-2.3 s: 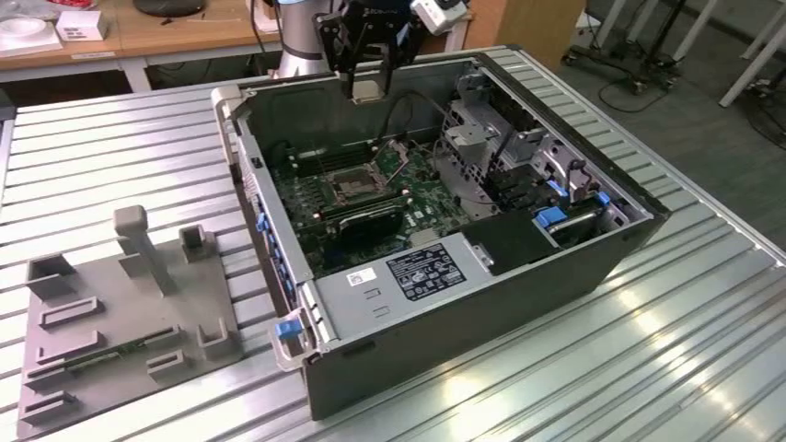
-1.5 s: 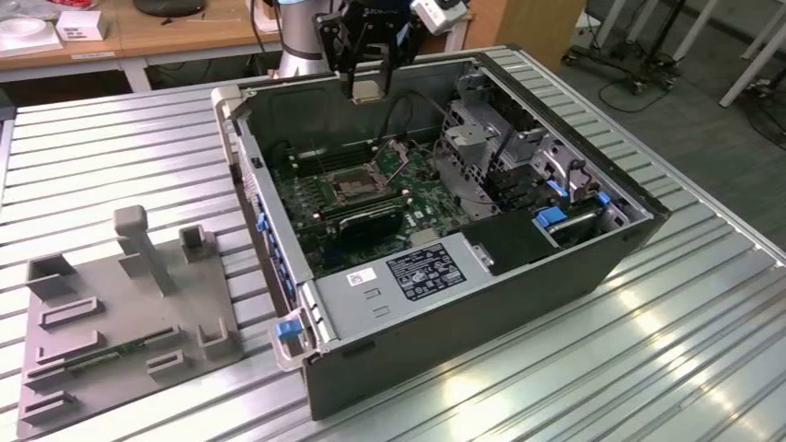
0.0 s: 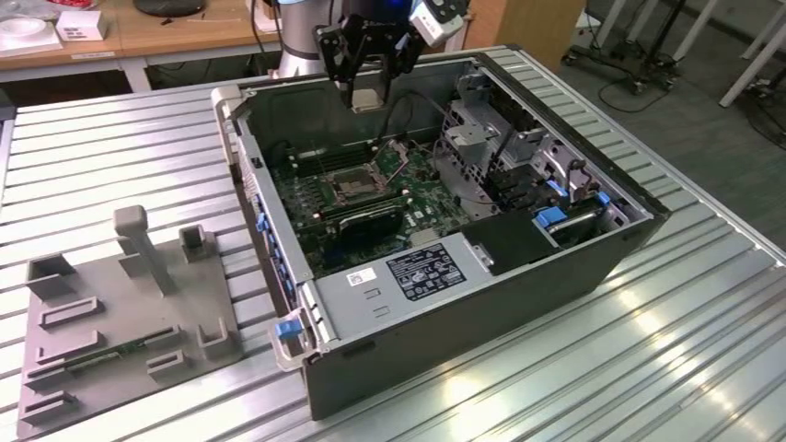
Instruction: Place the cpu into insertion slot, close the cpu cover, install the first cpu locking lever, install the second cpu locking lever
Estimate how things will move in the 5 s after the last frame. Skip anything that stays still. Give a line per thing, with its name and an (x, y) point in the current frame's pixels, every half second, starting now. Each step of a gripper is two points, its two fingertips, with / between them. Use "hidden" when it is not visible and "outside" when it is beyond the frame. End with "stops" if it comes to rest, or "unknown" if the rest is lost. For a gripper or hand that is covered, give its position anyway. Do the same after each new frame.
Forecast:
silver square CPU: (365, 99) (365, 101) (365, 103) (365, 104) (365, 109) (364, 112) stops

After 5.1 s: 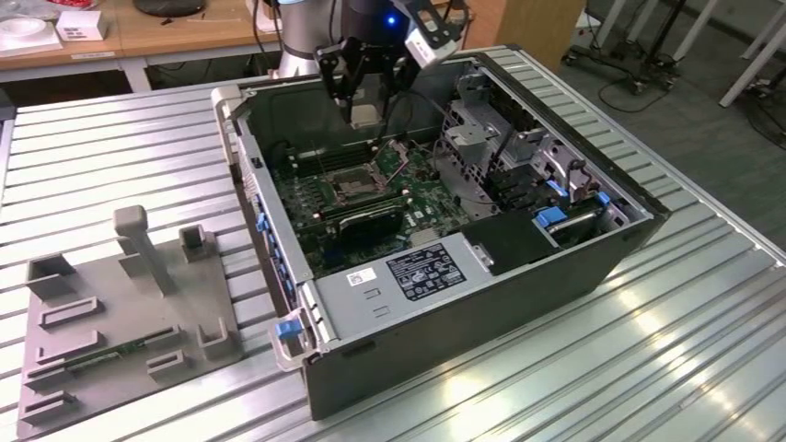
gripper: (379, 118)/(349, 122) (380, 119)/(349, 122) (381, 120)/(350, 122) (382, 122)/(351, 122) (383, 123)/(352, 122) (384, 125)/(353, 122) (385, 126)/(354, 122) (386, 128)/(355, 121) stops

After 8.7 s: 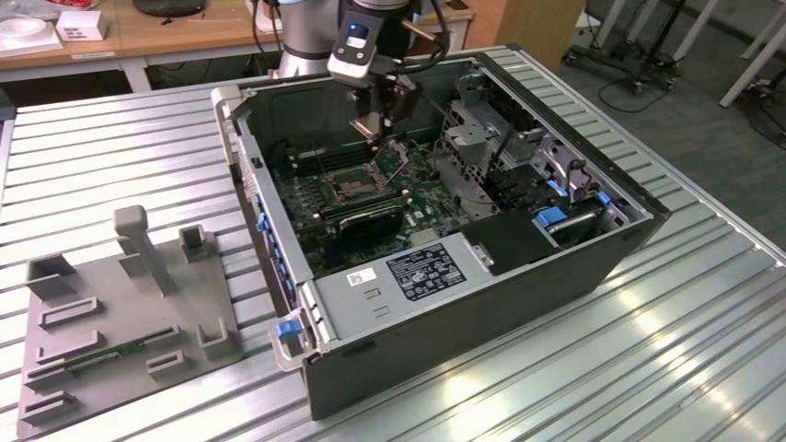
gripper: (387, 139)/(367, 122) (387, 140)/(369, 122) (386, 141)/(371, 123) (386, 142)/(373, 123) (386, 142)/(373, 123) (383, 144)/(370, 124) (383, 144)/(369, 125) (382, 145)/(369, 126) (380, 147)/(366, 128) stops

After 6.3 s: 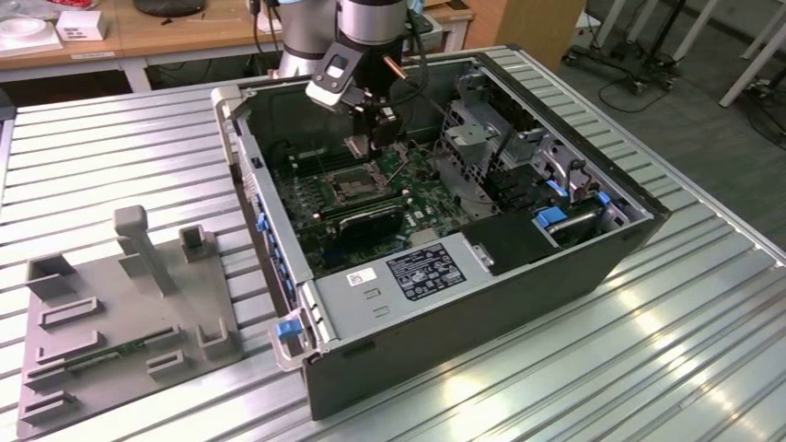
silver square CPU: (362, 145) (362, 146) (362, 147) (362, 148) (362, 148) (361, 151) (360, 153) (359, 155) (359, 158) (358, 161) (358, 166)
gripper: (377, 159)/(364, 140) (376, 162)/(363, 143) (376, 162)/(363, 143) (376, 163)/(363, 143) (376, 163)/(363, 143) (373, 162)/(361, 143) (372, 165)/(360, 146) (371, 169)/(359, 150) (370, 172)/(358, 153) (370, 176)/(358, 157) (369, 180)/(358, 161)

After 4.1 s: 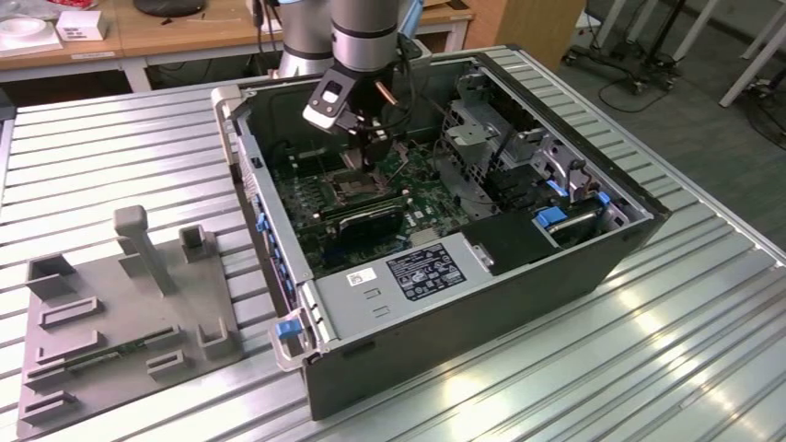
silver square CPU: (359, 158) (358, 162) (357, 167) (357, 170) (356, 172) (355, 174) stops
gripper: (370, 173)/(358, 154) (370, 177)/(358, 158) (369, 180)/(357, 161) (368, 183)/(356, 164) (367, 186)/(356, 167) (366, 187)/(354, 168) (365, 189)/(354, 170) stops

